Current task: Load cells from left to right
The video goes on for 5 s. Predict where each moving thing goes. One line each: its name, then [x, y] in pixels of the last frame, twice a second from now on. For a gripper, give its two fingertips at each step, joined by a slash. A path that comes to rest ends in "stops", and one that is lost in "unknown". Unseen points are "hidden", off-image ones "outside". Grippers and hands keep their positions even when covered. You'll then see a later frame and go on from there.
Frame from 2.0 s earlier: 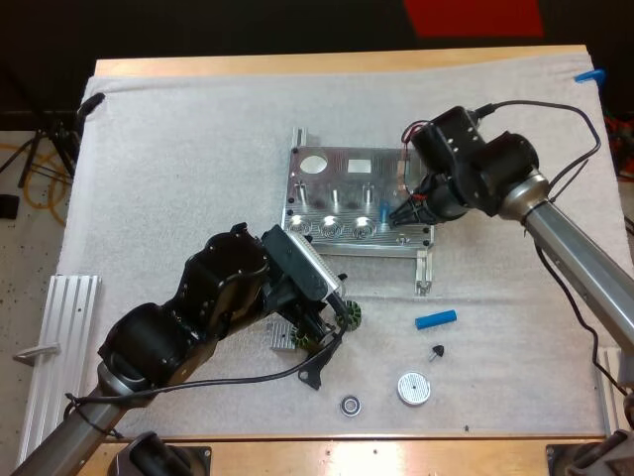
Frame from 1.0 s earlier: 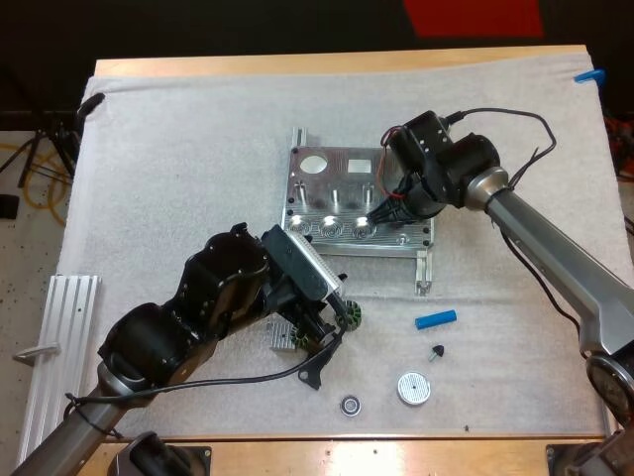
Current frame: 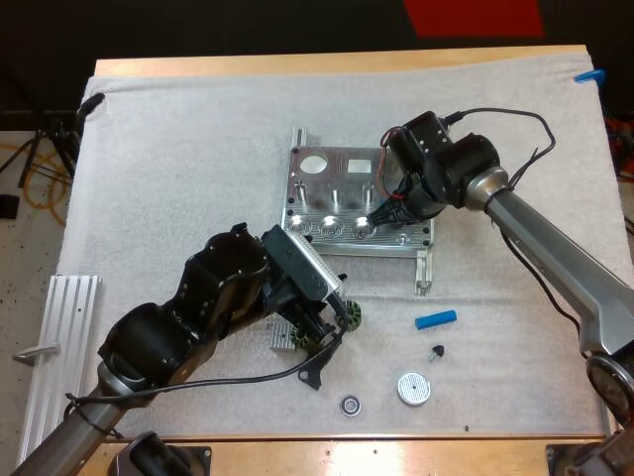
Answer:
robot's left gripper: [317, 241]/[352, 273] [317, 241]/[352, 273] [317, 241]/[352, 273] [317, 241]/[352, 273] [317, 241]/[352, 273] [317, 241]/[352, 273] [317, 240]/[352, 273] [317, 240]/[352, 273] [329, 250]/[360, 286] [348, 285]/[369, 332] [394, 302]/[413, 357]
robot's right gripper: [405, 207]/[415, 198] [404, 210]/[414, 201] [403, 211]/[413, 201] [400, 203]/[410, 194] [402, 203]/[411, 194] [396, 200]/[421, 176] [399, 165]/[429, 139] [439, 197]/[474, 170] [484, 288]/[517, 256] [508, 334]/[541, 305] [516, 324]/[554, 301]

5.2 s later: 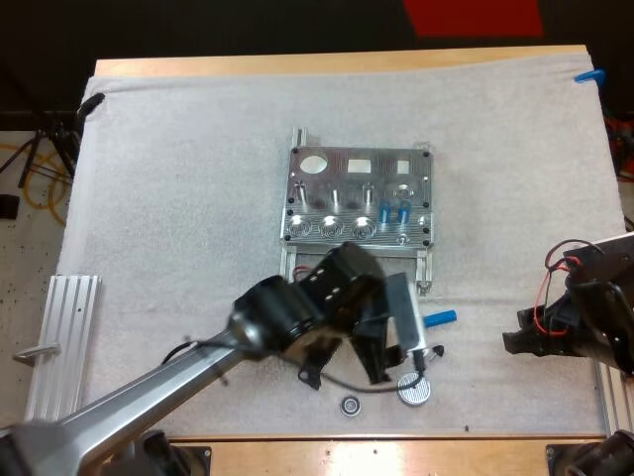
blue cylindrical battery cell: [436, 319] [436, 319] [436, 319] [436, 319] [436, 319] [436, 319] [436, 319] [436, 318] [434, 310] [411, 300] [398, 296]
robot's left gripper: [407, 299]/[427, 352] [429, 289]/[450, 333] [431, 299]/[450, 340] [433, 301]/[452, 340] [429, 289]/[448, 326] [433, 295]/[453, 331] [433, 295]/[452, 332] [434, 300]/[449, 328] [437, 308]/[444, 320] [422, 295]/[428, 308] [392, 288]/[400, 302]
robot's right gripper: [522, 320]/[561, 297] [526, 318]/[566, 297] [515, 313]/[556, 299] [500, 316]/[539, 304] [496, 313]/[535, 300] [493, 314]/[532, 302] [493, 314]/[532, 302] [493, 314]/[532, 302] [492, 313]/[531, 300] [512, 267]/[555, 258] [502, 266]/[532, 254]

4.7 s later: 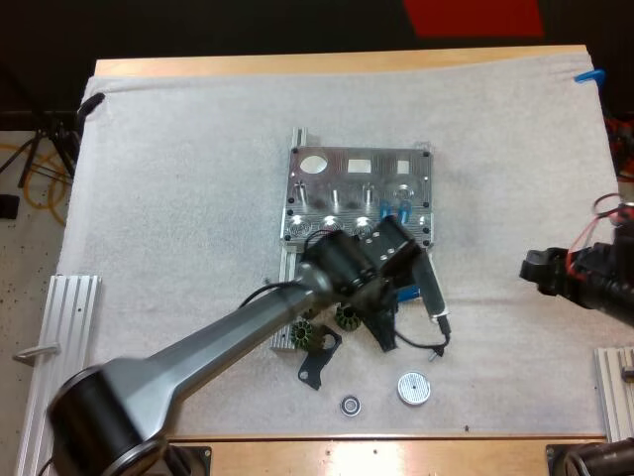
blue cylindrical battery cell: [402, 296] [396, 296] [390, 297] [388, 296] [390, 294] [392, 292] [392, 292] [392, 292] hidden hidden [429, 206]
robot's left gripper: [399, 293]/[407, 306] [389, 285]/[397, 300] [391, 289]/[398, 304] [391, 289]/[398, 304] [392, 289]/[399, 303] [398, 283]/[405, 298] [398, 283]/[405, 297] [390, 269]/[412, 313] [367, 262]/[395, 311] [346, 267]/[382, 310] [347, 247]/[386, 290]
robot's right gripper: [528, 261]/[570, 254] [485, 269]/[509, 256] [445, 281]/[461, 264] [414, 290]/[422, 275] [408, 286]/[411, 279] [407, 284]/[410, 278] [408, 283]/[409, 278] [409, 282]/[411, 277] [432, 248]/[440, 241] [439, 210]/[450, 200] [431, 196]/[441, 186]

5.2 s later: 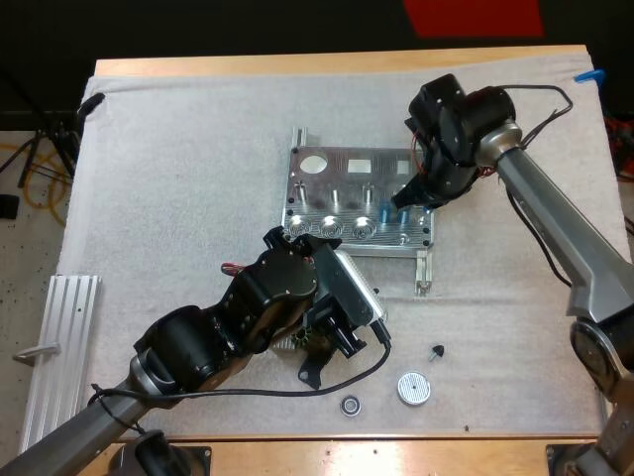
robot's left gripper: [347, 246]/[387, 288] [347, 246]/[387, 288] [347, 246]/[387, 288] [347, 246]/[387, 288] [347, 246]/[386, 288] [347, 246]/[386, 288] [334, 225]/[376, 263] [249, 162]/[297, 186] [208, 152]/[258, 169] [168, 151]/[222, 162] [141, 188]/[199, 202]
robot's right gripper: [429, 199]/[439, 190] [425, 205]/[434, 196] [424, 208]/[433, 200] [425, 208]/[434, 198] [423, 211]/[432, 202] [419, 212]/[440, 193] [406, 176]/[442, 143] [395, 127]/[438, 97] [455, 79]/[509, 52] [565, 99]/[631, 80] [606, 164]/outside

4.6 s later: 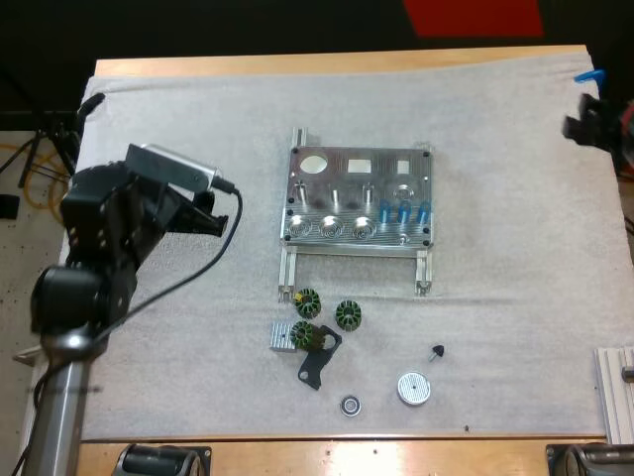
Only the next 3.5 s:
robot's left gripper: [163, 153]/[217, 165] [136, 207]/[195, 221] [116, 311]/[177, 326] [109, 370]/[170, 382] [110, 375]/[170, 388] [131, 342]/[187, 353] [136, 338]/[191, 349] [140, 332]/[194, 343]
robot's right gripper: [585, 105]/outside [606, 182]/outside [620, 260]/outside outside [617, 333]/outside [585, 325]/outside [574, 334]/outside [572, 339]/outside

